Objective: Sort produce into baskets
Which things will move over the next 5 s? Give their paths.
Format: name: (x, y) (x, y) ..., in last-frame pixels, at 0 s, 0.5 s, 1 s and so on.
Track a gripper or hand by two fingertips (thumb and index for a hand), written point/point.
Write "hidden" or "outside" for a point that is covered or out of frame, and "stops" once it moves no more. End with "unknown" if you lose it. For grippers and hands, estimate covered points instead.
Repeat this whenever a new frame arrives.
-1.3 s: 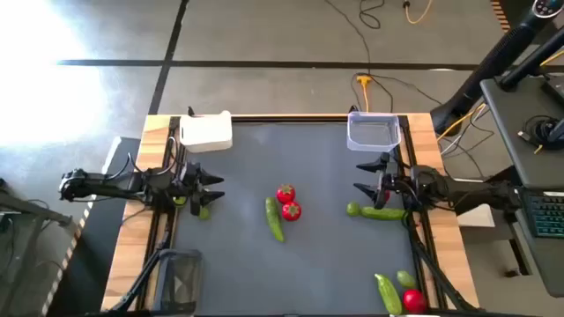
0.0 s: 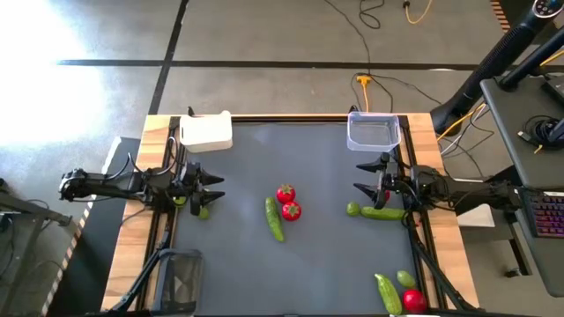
short green cucumber: (183, 191) (183, 191) (183, 191) (183, 191) (183, 191) (183, 191) (183, 191) (183, 191) (184, 191) (188, 189) (195, 182)
robot's left gripper: (224, 182)/(225, 194) (224, 182)/(225, 194) (224, 182)/(225, 194) (218, 156)/(221, 162) (195, 155)/(209, 159) (188, 178)/(203, 183) (176, 182)/(190, 190) (181, 181)/(195, 188) (186, 182)/(201, 186) (183, 181)/(198, 186) (185, 188)/(194, 193)

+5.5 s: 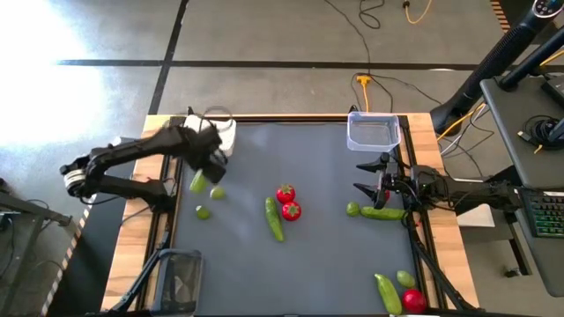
short green cucumber: (202, 176) (207, 150) (211, 130) (214, 133) stops
long green cucumber: (274, 219) (274, 219) (274, 219) (274, 219) (274, 219) (273, 218) (272, 215) (271, 213) (235, 169) (204, 124) (206, 136)
hand on the left: outside outside (171, 306)/(182, 290) outside outside outside outside outside outside outside (156, 314)/(161, 308)
robot's left gripper: (208, 167)/(212, 170) (217, 120)/(218, 126) (219, 128)/(219, 136) (224, 118)/(230, 129) (251, 162)/(262, 171) (259, 211)/(278, 217) (265, 222)/(284, 224) (261, 213)/(271, 215) (236, 168)/(241, 170) (202, 122)/(203, 127) (207, 133)/(207, 142)
robot's right gripper: (353, 185)/(356, 169) (353, 185)/(356, 169) (353, 185)/(356, 169) (353, 185)/(356, 169) (353, 185)/(356, 168) (353, 184)/(356, 168) (355, 179)/(357, 165) (355, 179)/(356, 165) (356, 177)/(358, 162) (359, 173)/(360, 158) (347, 174)/(348, 158)

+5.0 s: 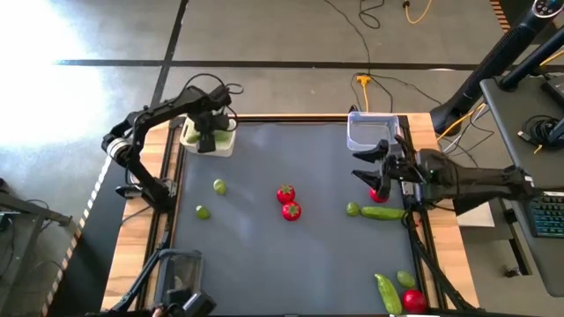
long green cucumber: (383, 213) (383, 213) (383, 213) (385, 216) (386, 221) (348, 196) (309, 171) stops
robot's left gripper: (207, 133)/(207, 142) (214, 130)/(219, 141) (234, 158)/(237, 169) (222, 180)/(223, 193) (210, 181)/(211, 194) (214, 172)/(216, 187) (218, 171)/(220, 187) (230, 164)/(234, 180) (269, 153)/(270, 169) (295, 155)/(295, 171) (301, 167)/(297, 182)
robot's right gripper: (347, 174)/(348, 158) (345, 183)/(346, 166) (367, 204)/(371, 186) (370, 215)/(369, 200) (371, 222)/(370, 214) (324, 211)/(326, 203) (294, 169)/(297, 162) (290, 170)/(295, 155) (307, 197)/(313, 181) (329, 233)/(335, 218) (332, 233)/(340, 220)

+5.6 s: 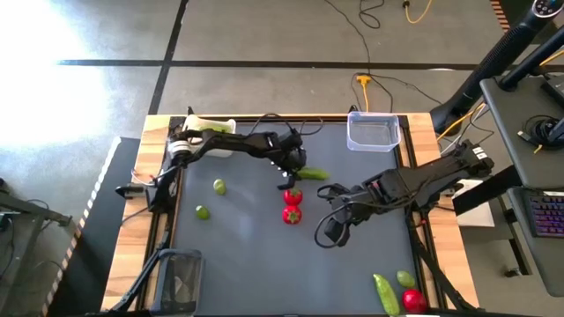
long green cucumber: (308, 173) (251, 150) (208, 129) (209, 130) stops
light green bumpy cucumber: (387, 296) (387, 296) (387, 296) (387, 296) (387, 296) (388, 297) (386, 299) (345, 254) (304, 173) (288, 166) (288, 166)
robot's left gripper: (302, 173)/(301, 179) (242, 149)/(242, 157) (204, 137)/(206, 144) (200, 123)/(209, 140) (214, 109)/(224, 124) (214, 129)/(219, 145) (211, 152)/(210, 169) (218, 155)/(218, 172) (226, 158)/(223, 175) (217, 161)/(220, 179) (252, 157)/(252, 176)
robot's right gripper: (328, 231)/(337, 218) (320, 224)/(329, 210) (312, 232)/(320, 218) (337, 256)/(348, 243) (367, 298)/(384, 287) (374, 293)/(394, 283) (376, 297)/(390, 290) (335, 264)/(344, 261) (298, 166)/(302, 159) (280, 175)/(282, 160) (311, 169)/(319, 150)

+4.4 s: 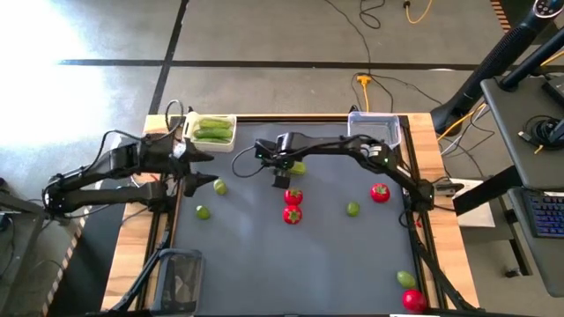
light green bumpy cucumber: (288, 166) (288, 166) (288, 166) (288, 166) (286, 166) (271, 155) (210, 129) (213, 134) (214, 138) stops
robot's left gripper: (214, 161)/(218, 178) (245, 159)/(245, 179) (279, 156)/(281, 175) (289, 155)/(290, 173) (288, 163)/(289, 176) (269, 153)/(271, 161) (205, 131)/(209, 138) (211, 133)/(213, 141) (207, 125)/(213, 136) (220, 132)/(225, 143) (225, 160)/(226, 171)
robot's right gripper: (281, 173)/(283, 160) (301, 170)/(307, 151) (337, 174)/(351, 160) (339, 185)/(353, 171) (342, 171)/(357, 156) (344, 161)/(354, 144) (330, 155)/(340, 139) (358, 181)/(366, 165) (375, 195)/(385, 178) (371, 201)/(389, 191) (366, 197)/(386, 190)

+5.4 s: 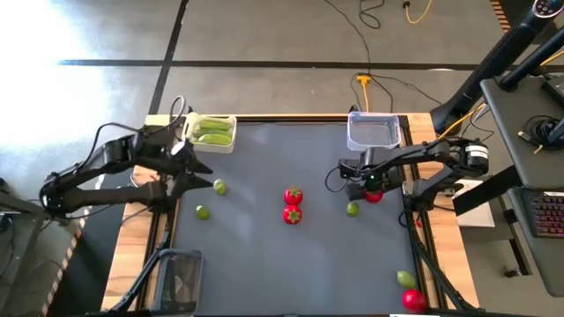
red tomato: (373, 193) (367, 160) (360, 127) (355, 131) stops
red tomato: (293, 196) (293, 196) (293, 196) (293, 196) (293, 196) (293, 196) (291, 198) (289, 197) (292, 195) (315, 175) (352, 143)
robot's left gripper: (213, 173)/(212, 185) (211, 169)/(211, 180) (212, 163)/(215, 172) (216, 158)/(220, 167) (219, 157)/(223, 167) (229, 164)/(230, 174) (232, 167)/(234, 177) (232, 169)/(233, 179) (231, 166)/(234, 175) (231, 163)/(234, 173) (232, 160)/(237, 169)
robot's right gripper: (364, 197)/(380, 193) (350, 138)/(365, 137) (351, 127)/(365, 129) (347, 130)/(364, 132) (337, 134)/(355, 130) (292, 190)/(310, 187) (282, 196)/(299, 193) (283, 199)/(296, 188) (289, 202)/(294, 184) (292, 196)/(296, 183) (351, 126)/(365, 121)

